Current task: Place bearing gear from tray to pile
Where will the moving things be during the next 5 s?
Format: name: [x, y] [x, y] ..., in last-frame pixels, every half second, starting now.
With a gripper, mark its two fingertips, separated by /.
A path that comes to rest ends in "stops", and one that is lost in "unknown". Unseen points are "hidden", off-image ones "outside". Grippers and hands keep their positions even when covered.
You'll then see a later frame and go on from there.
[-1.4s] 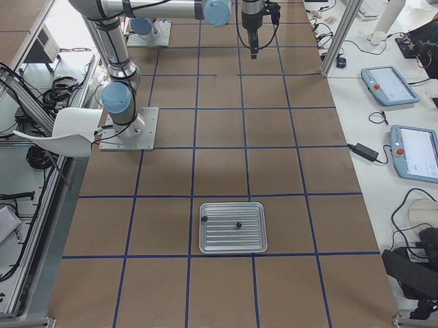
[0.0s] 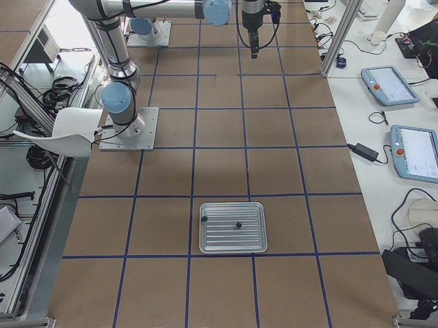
robot's right gripper: [252, 43]/[254, 58] [251, 44]/[253, 58] [251, 44]/[253, 59] [251, 45]/[253, 60] [251, 45]/[253, 59] [253, 47]/[254, 61] [255, 54]/[255, 68] [258, 81]/[258, 97] [263, 112]/[267, 131] [264, 117]/[269, 136] [261, 78]/[261, 96]

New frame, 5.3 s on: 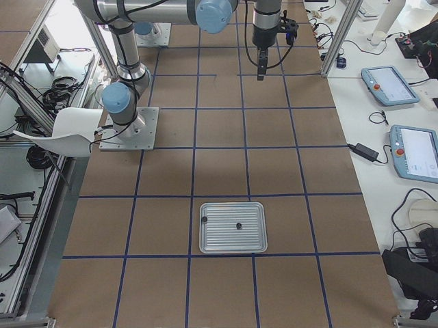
small black bearing gear: [205, 219] [205, 219] [205, 219] [205, 219] [205, 219] [205, 219] [205, 219] [205, 219] [205, 219] [221, 187] [237, 153]
robot's right gripper: [261, 63]/[260, 80] [263, 106]/[265, 125] [251, 166]/[255, 189] [226, 198]/[228, 220] [213, 204]/[214, 225] [210, 208]/[211, 227] [206, 210]/[207, 227] [204, 213]/[205, 226] [205, 217]/[205, 224] [209, 215]/[210, 220] [237, 169]/[238, 173]

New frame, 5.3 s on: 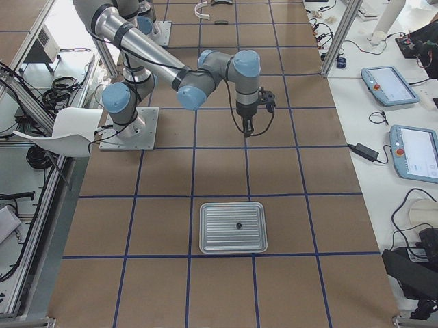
small black bearing gear: [246, 135] [240, 96] [237, 79] [235, 75] [233, 71] [233, 71] hidden hidden hidden [233, 71] [233, 71]
robot's left gripper: outside outside outside outside outside outside/[240, 0] [241, 23]/[243, 32] [241, 47]/[243, 56] [237, 59]/[239, 70] [235, 63]/[236, 73] [235, 66]/[236, 74]
robot's right gripper: [246, 135]/[247, 139] [244, 91]/[244, 94] [235, 70]/[233, 73] [234, 66]/[233, 69] [234, 68]/[232, 72] [241, 58]/[238, 69] [248, 70]/[248, 83] [252, 107]/[255, 123] [253, 150]/[259, 167] [245, 183]/[252, 201] [238, 212]/[246, 230]

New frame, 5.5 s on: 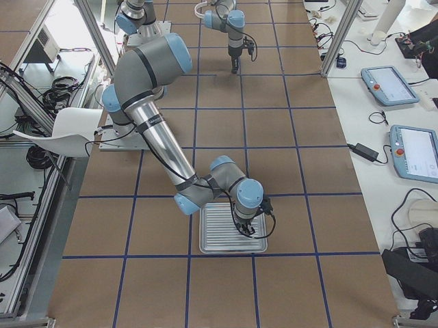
small black bearing gear: [233, 71] [235, 69] [239, 41] [233, 26] [225, 17] hidden hidden hidden hidden hidden hidden
small black bearing gear: [238, 225] [238, 225] [239, 225] [244, 184] [250, 131] [248, 101] [245, 76] [242, 61] [241, 65] [239, 68] [238, 70]
robot's left gripper: [234, 69]/[235, 73] [235, 68]/[236, 70] [241, 40]/[241, 43] [236, 14]/[236, 16] [225, 13]/[224, 15] [222, 16]/[222, 18] [228, 9]/[227, 14] [239, 9]/[238, 15] [242, 17]/[242, 23] [241, 23]/[242, 30] [242, 33]/[244, 40]
robot's right gripper: [238, 218]/[245, 233] [238, 221]/[243, 230] [238, 222]/[241, 227] [242, 203]/[244, 208] [249, 132]/[251, 137] [248, 71]/[249, 75] [247, 59]/[246, 62] [241, 62]/[241, 65] [239, 67]/[239, 70] [241, 61]/[241, 71] [244, 44]/[243, 56]

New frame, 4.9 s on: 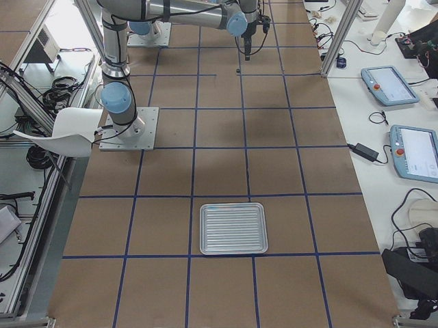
robot's left gripper: [241, 30]/[243, 37] [240, 45]/[242, 53] [240, 57]/[243, 66] [238, 63]/[241, 72] [239, 67]/[241, 73] [238, 68]/[239, 71] [241, 53]/[242, 56] [239, 23]/[239, 26] [232, 9]/[232, 11] [221, 4]/[221, 6] [219, 10]/[219, 12]
robot's right gripper: [247, 49]/[247, 60] [232, 39]/[231, 50] [235, 43]/[236, 55] [239, 41]/[241, 54] stops

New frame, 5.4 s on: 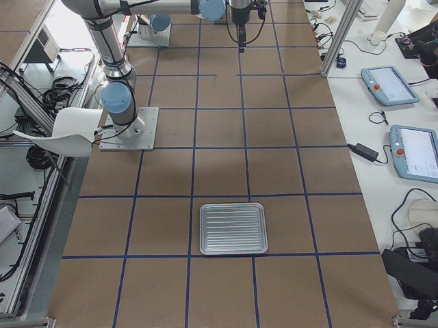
robot's left gripper: [222, 13]/[222, 15] [225, 14]/[225, 15] [227, 10]/[227, 15] [233, 7]/[232, 13] outside/[235, 5] outside outside outside outside outside outside

